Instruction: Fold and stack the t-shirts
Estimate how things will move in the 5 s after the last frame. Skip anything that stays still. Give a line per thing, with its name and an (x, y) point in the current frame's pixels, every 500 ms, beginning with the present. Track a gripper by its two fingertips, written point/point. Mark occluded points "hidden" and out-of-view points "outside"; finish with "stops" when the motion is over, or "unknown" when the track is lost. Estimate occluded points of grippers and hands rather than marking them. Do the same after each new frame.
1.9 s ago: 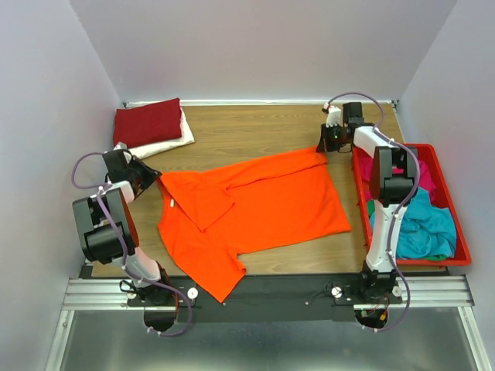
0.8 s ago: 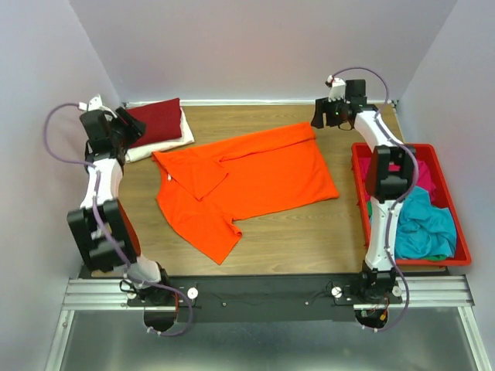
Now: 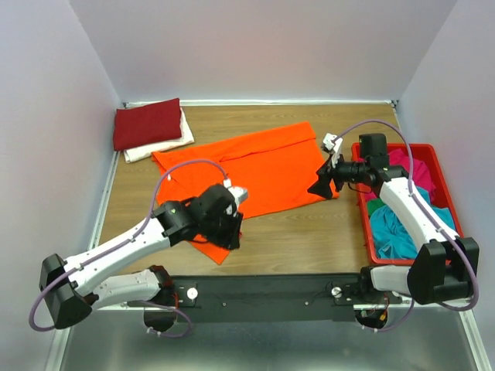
robot's left gripper: (231, 242)/(239, 245) (225, 266)/(231, 269) (222, 258)/(229, 261) (218, 257)/(225, 260) (220, 259)/(220, 259) (226, 253)/(226, 253) (228, 251)/(228, 251) (229, 250)/(229, 250) (228, 249)/(228, 249) (225, 240)/(225, 240) (221, 214)/(221, 214)
robot's right gripper: (308, 189)/(316, 173) (310, 190)/(318, 175) (312, 189)/(321, 174) (312, 189)/(321, 175) (314, 189)/(323, 175) (318, 197)/(325, 181) (332, 202)/(332, 187) (335, 201)/(333, 189) (331, 198)/(330, 193) (331, 190)/(331, 190) (328, 183)/(328, 183)

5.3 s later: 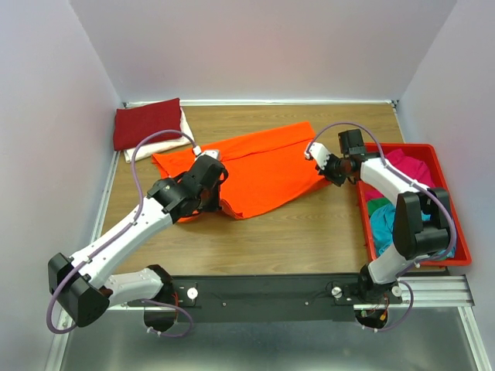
orange t-shirt: (240, 172) (241, 167) (242, 164) stops
robot's left gripper: (217, 203)/(217, 203) (209, 186)/(209, 186) (200, 169)/(200, 169) (190, 161)/(190, 161) (187, 155)/(187, 155) (187, 154)/(187, 154) (188, 150)/(188, 150) (186, 151)/(186, 151) (187, 149)/(187, 149) (189, 145)/(189, 145) (192, 145)/(192, 145)
robot's right gripper: (327, 179)/(327, 179) (328, 169)/(328, 169) (325, 164)/(325, 164) (323, 157)/(323, 157) (321, 154)/(321, 154) (320, 155)/(320, 155) (320, 153)/(320, 153) (319, 152)/(319, 152) (315, 145)/(323, 139) (310, 148)/(321, 139) (306, 158)/(315, 149)

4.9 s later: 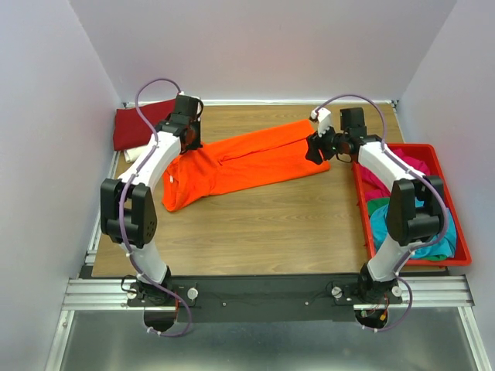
robot's left gripper: (192, 146)/(192, 146) (194, 143)/(194, 143) (197, 143)/(197, 143) (200, 141)/(200, 141) (184, 135)/(205, 142) (147, 171)/(160, 166) (163, 186)/(172, 182) (173, 187)/(173, 187) (174, 183)/(174, 183) stops
robot's right gripper: (306, 157)/(316, 148) (304, 160)/(314, 151) (304, 160)/(313, 151) (304, 160)/(313, 151) (304, 161)/(313, 152) (309, 160)/(319, 152) (311, 165)/(320, 157) (313, 160)/(323, 154) (319, 157)/(328, 154) (321, 164)/(327, 162) (324, 164)/(324, 164)

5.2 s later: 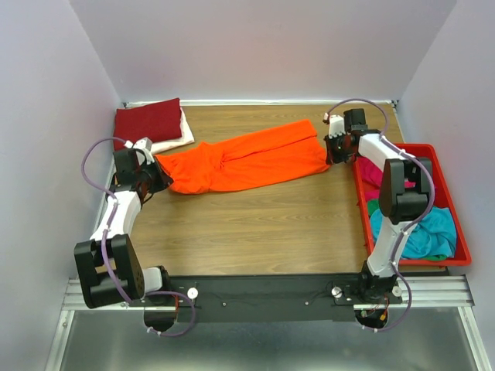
orange t-shirt: (243, 160) (245, 163) (246, 167) (245, 174) (244, 178) (244, 178) (244, 178) (244, 176) (244, 173) (250, 170) (260, 169)
robot's left gripper: (172, 180)/(172, 180) (160, 187)/(160, 187) (165, 197)/(165, 197) (165, 203)/(172, 200) (162, 190)/(169, 185) (158, 184)/(165, 178) (160, 184)/(164, 181) (161, 180)/(161, 180) (158, 162)/(158, 162) (171, 134)/(171, 134) (201, 108)/(201, 108)
robot's right gripper: (327, 162)/(327, 162) (333, 163)/(333, 163) (334, 165)/(334, 165) (335, 158)/(342, 155) (316, 135)/(324, 131) (308, 134)/(316, 133) (306, 134)/(314, 134) (302, 135)/(303, 135) (310, 141)/(310, 141) (327, 161)/(327, 161) (335, 179)/(335, 179)

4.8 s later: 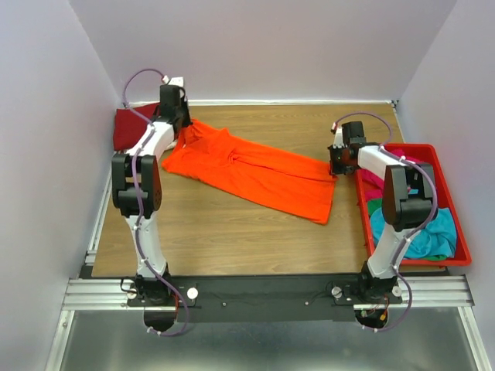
orange t-shirt: (254, 169) (268, 169) (274, 170) (275, 171) (275, 171) (275, 171) (268, 192) stops
robot's left gripper: (185, 119)/(185, 119) (217, 103)/(217, 103) (228, 99)/(229, 99) (200, 75)/(220, 76) (174, 128)/(196, 130) (172, 159)/(194, 161) (174, 160)/(195, 162) (186, 164)/(204, 165) (194, 165)/(210, 165) stops
robot's right gripper: (332, 173)/(332, 173) (339, 183)/(339, 183) (345, 189)/(345, 189) (336, 182)/(353, 174) (287, 219)/(292, 205) (294, 218)/(295, 215) (266, 246)/(266, 241) (266, 178)/(272, 167) (268, 143)/(277, 142) (265, 142)/(273, 143) (266, 143)/(267, 143)

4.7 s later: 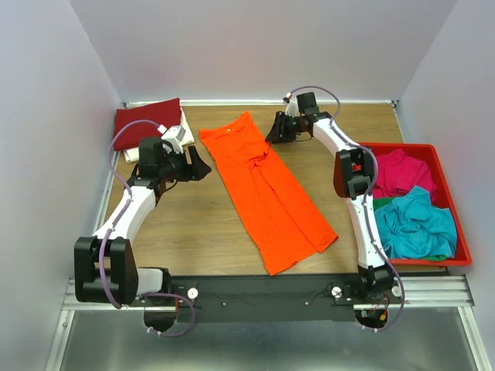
robot's left gripper: (195, 168)/(210, 168) (195, 167)/(210, 168) (195, 168)/(210, 168) (195, 168)/(210, 168) (195, 168)/(210, 168) (195, 167)/(210, 168) (194, 167)/(210, 168) (192, 156)/(209, 159) (247, 190)/(258, 201) (278, 256)/(287, 274) (277, 256)/(287, 273)
robot's right gripper: (265, 142)/(270, 143) (267, 142)/(267, 142) (268, 138)/(268, 138) (269, 137)/(269, 137) (268, 132)/(268, 132) (257, 132)/(257, 132) (238, 154)/(238, 154) (248, 142)/(255, 136) (301, 213)/(298, 195) (330, 250)/(320, 231) (333, 247)/(324, 228)

